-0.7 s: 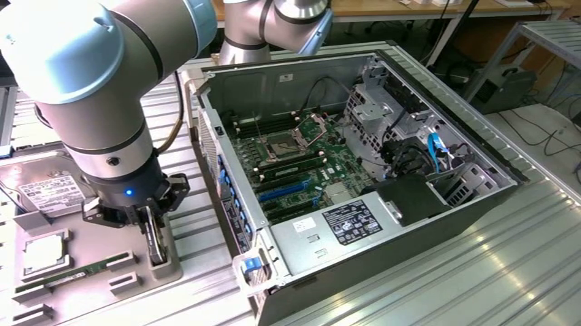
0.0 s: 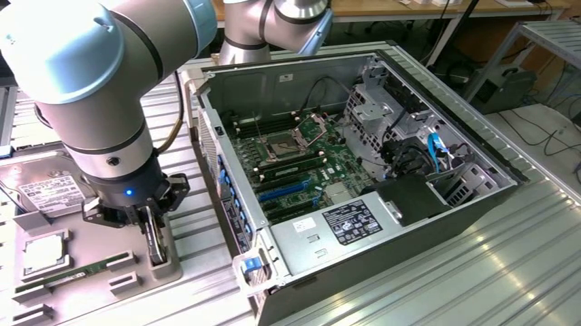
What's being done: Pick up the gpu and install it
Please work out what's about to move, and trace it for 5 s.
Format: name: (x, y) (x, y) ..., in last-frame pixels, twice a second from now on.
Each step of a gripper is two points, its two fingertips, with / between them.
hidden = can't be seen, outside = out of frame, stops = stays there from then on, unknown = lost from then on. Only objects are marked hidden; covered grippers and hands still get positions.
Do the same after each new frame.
graphics card: (153, 230) (153, 230) (152, 230) (152, 229) (151, 228) (150, 227) (150, 225) (149, 224) (148, 221) (146, 219) (145, 216)
gripper: (159, 225)/(146, 229) (159, 225)/(146, 229) (159, 225)/(146, 229) (158, 224)/(146, 228) (158, 222)/(145, 227) (157, 221)/(145, 225) (157, 219)/(144, 224) (156, 218)/(143, 223) (156, 216)/(142, 221) (155, 214)/(141, 218) (154, 211)/(140, 216)

